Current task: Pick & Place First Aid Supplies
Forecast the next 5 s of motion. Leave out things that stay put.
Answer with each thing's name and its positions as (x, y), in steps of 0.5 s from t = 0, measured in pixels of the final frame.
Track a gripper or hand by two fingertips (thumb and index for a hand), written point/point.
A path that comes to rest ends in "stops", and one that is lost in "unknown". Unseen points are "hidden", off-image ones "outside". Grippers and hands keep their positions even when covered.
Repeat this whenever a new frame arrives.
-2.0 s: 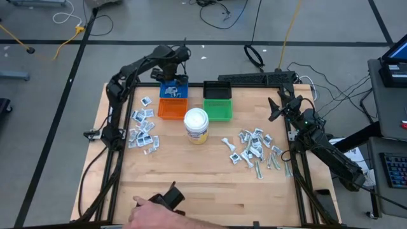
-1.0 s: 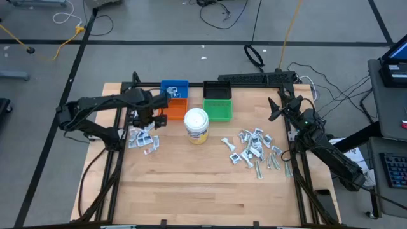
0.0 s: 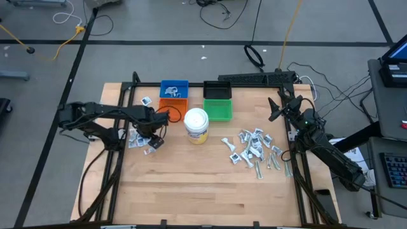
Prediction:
white square wipe packet: (148, 139) hidden hidden hidden hidden hidden hidden hidden (175, 93) stops
human hand: outside outside outside outside outside outside outside outside (146, 228)/(137, 197) (143, 228)/(132, 203) (137, 228)/(125, 214)
robot's left gripper: (147, 138)/(153, 144) (149, 138)/(153, 145) (150, 141)/(151, 142) (151, 140)/(151, 140) (149, 133)/(149, 134) (157, 115)/(157, 116) (167, 97)/(168, 97) (173, 89)/(173, 89) (176, 90)/(176, 91) (172, 86)/(179, 91) (165, 88)/(175, 89)

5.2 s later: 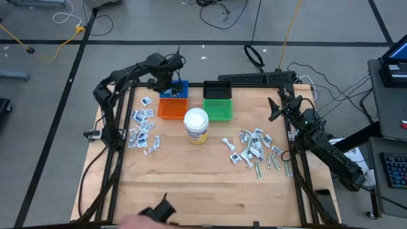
white square wipe packet: (142, 142) (142, 142) (142, 142) (142, 142) (142, 144) (142, 145) hidden hidden hidden (167, 92) (171, 92)
human hand: (135, 228)/(122, 219) outside outside outside outside outside outside outside outside (129, 228)/(124, 195) (140, 227)/(131, 188)
robot's left gripper: (163, 95)/(172, 96) (148, 122)/(159, 123) (139, 140)/(149, 141) (142, 145)/(152, 146) (145, 146)/(148, 147) (147, 144)/(147, 144) (151, 139)/(151, 139) (154, 126)/(154, 126) (162, 102)/(162, 102) (169, 89)/(169, 89) (172, 91)/(172, 92)

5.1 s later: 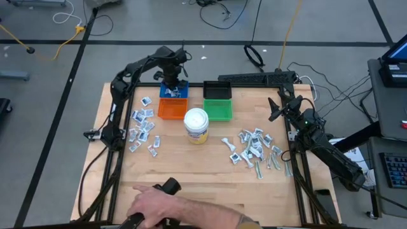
white square wipe packet: (143, 136) (143, 136) (143, 136) (143, 136) (143, 136) (143, 136) (143, 136) (144, 138) (146, 133) (154, 119) (162, 105)
human hand: (142, 226)/(133, 187) (139, 228)/(130, 188) (137, 228)/(123, 202) outside outside outside outside outside outside outside outside
robot's left gripper: (172, 91)/(173, 91) (168, 88)/(175, 91) (163, 90)/(172, 93) (154, 109)/(163, 111) (139, 128)/(149, 131) (140, 134)/(149, 137) (143, 136)/(151, 138) (147, 138)/(147, 138) (148, 133)/(148, 133) (151, 126)/(151, 126) (163, 106)/(163, 106)

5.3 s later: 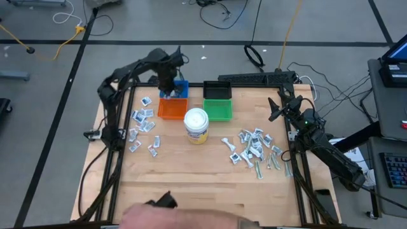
white square wipe packet: (167, 96) (174, 91) (177, 92) stops
white square wipe packet: (149, 113) (149, 113) (149, 113) (149, 113) (149, 113) (149, 113) (149, 113) (149, 113) (147, 111) (144, 109) (149, 97)
human hand: (135, 228)/(124, 212) (146, 228)/(136, 196) (149, 227)/(142, 195) (147, 226)/(139, 197) outside outside outside outside outside outside outside
robot's left gripper: (169, 96)/(169, 96) (175, 90)/(175, 90) (179, 91)/(180, 91) (175, 89)/(182, 91) (168, 86)/(178, 88) (153, 95)/(163, 98) (146, 105)/(155, 108) (148, 111)/(156, 116) (150, 114)/(153, 116) (150, 108)/(150, 108) (154, 97)/(154, 97)

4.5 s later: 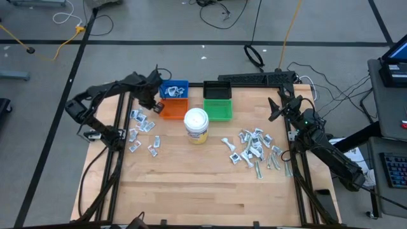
white square wipe packet: (144, 109) (149, 97) (165, 87) (171, 89) stops
human hand: outside outside (135, 228)/(122, 203) (144, 228)/(132, 200) (141, 228)/(129, 201) (130, 228)/(117, 201) (109, 228)/(99, 211) (104, 228)/(94, 216) (103, 228)/(93, 219) (104, 228)/(94, 221) (106, 228)/(95, 222)
robot's left gripper: (150, 108)/(150, 108) (154, 97)/(154, 97) (167, 86)/(168, 86) (172, 86)/(174, 88) (167, 85)/(176, 90) (161, 82)/(172, 85) (150, 89)/(161, 91) (140, 98)/(151, 99) (142, 100)/(153, 100) stops

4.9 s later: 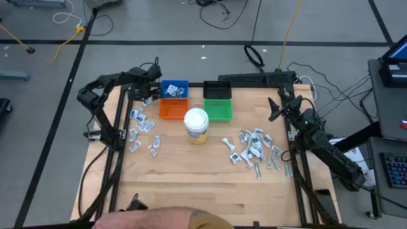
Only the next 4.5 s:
white square wipe packet: (146, 101) (146, 102) (145, 101) (145, 101) (145, 101) (146, 102) (147, 104) (148, 100) (150, 92) (167, 86)
human hand: (106, 228)/(95, 222) outside outside (104, 228)/(93, 222) (98, 228)/(85, 221) (98, 228)/(85, 222) (100, 228)/(87, 223) (99, 228)/(86, 223) (102, 228)/(88, 217) (129, 228)/(117, 201)
robot's left gripper: (143, 101)/(153, 101) (142, 105)/(151, 106) (143, 104)/(150, 105) (143, 105)/(149, 102) (144, 102)/(148, 97) (145, 107)/(148, 102) (147, 108)/(147, 107) (147, 100)/(147, 100) (150, 94)/(150, 94) (166, 86)/(166, 86)

